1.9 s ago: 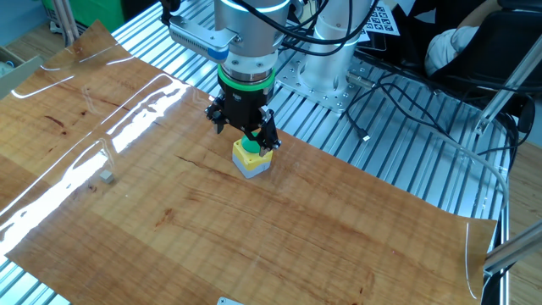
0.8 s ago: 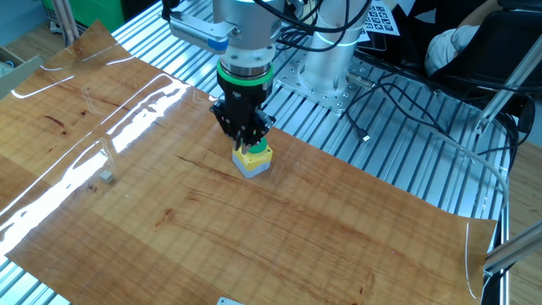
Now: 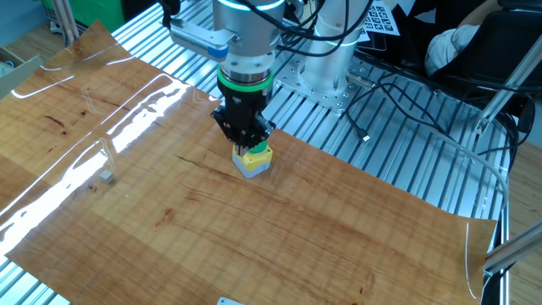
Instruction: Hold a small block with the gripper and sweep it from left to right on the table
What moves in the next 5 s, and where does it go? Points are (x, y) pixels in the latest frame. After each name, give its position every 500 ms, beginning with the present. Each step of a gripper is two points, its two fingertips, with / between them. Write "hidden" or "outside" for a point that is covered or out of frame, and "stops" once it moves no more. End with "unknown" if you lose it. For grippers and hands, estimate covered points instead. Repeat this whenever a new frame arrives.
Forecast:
gripper: (242, 153)/(242, 153) (231, 159)/(231, 159) (207, 161)/(207, 161) (188, 160)/(188, 160) (170, 162)/(170, 162) (150, 163)/(150, 163) stops

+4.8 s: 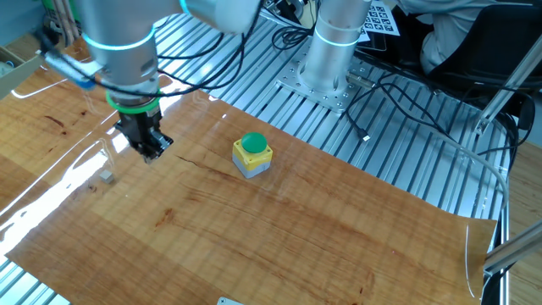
gripper: (149, 160)/(149, 160) (147, 161)/(147, 161) (126, 168)/(126, 168) (115, 168)/(115, 168) (108, 169)/(108, 169) (110, 171)/(106, 169) (115, 176)/(102, 168) stops

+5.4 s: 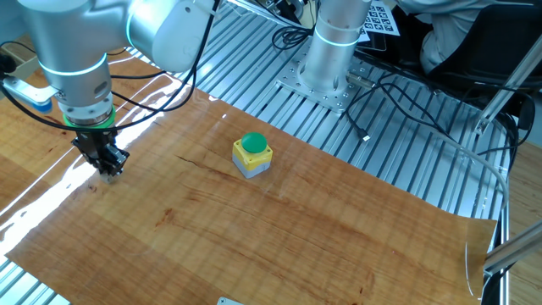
small gray block: (107, 176) (107, 176) (107, 176) (109, 177) (113, 180) (118, 181) (122, 183) (125, 186) (124, 185) (104, 179) (98, 179)
gripper: (113, 178)/(105, 173) (113, 178)/(105, 173) (113, 178)/(105, 173) (113, 178)/(105, 173) (118, 180)/(112, 177) (122, 182)/(117, 178) (125, 183)/(120, 179) (128, 186)/(123, 182) (127, 186)/(122, 182) (108, 179)/(102, 176) (105, 180)/(99, 177)

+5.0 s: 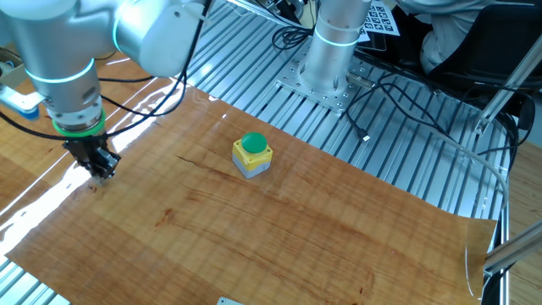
small gray block: (98, 179) (105, 182) (113, 186) (118, 188) (123, 190) stops
gripper: (105, 180)/(99, 176) (111, 183)/(105, 179) (117, 186)/(111, 182) (123, 188)/(118, 184) (127, 188)/(122, 184) stops

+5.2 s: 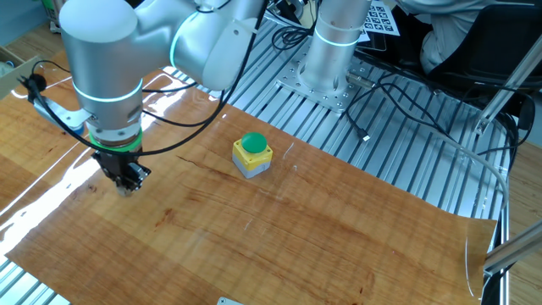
small gray block: (124, 191) (130, 196) (136, 201) (145, 205) (154, 209) (161, 212) (165, 215) stops
gripper: (128, 191)/(122, 187) (133, 196)/(128, 191) (139, 200)/(134, 196) (148, 204)/(143, 199) (156, 208)/(150, 203) (163, 211)/(158, 206) (169, 213)/(164, 208) stops

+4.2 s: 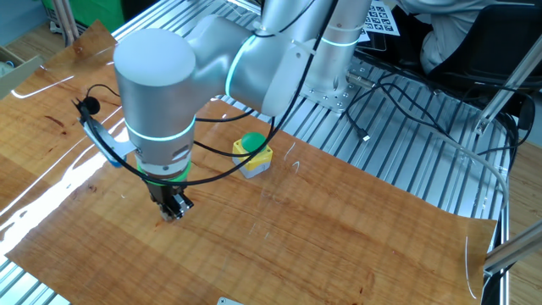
small gray block: (168, 216) (168, 216) (168, 215) (169, 215) (169, 215) (169, 215) (170, 217) (174, 220) (181, 224) (188, 228) (191, 230)
gripper: (171, 215)/(166, 210) (172, 214)/(167, 209) (173, 214)/(167, 210) (173, 215)/(167, 210) (173, 214)/(167, 211) (173, 214)/(167, 210) (174, 216)/(168, 211) (178, 220)/(172, 216) (183, 224)/(177, 220) (189, 227)/(184, 222) (196, 230)/(190, 225)

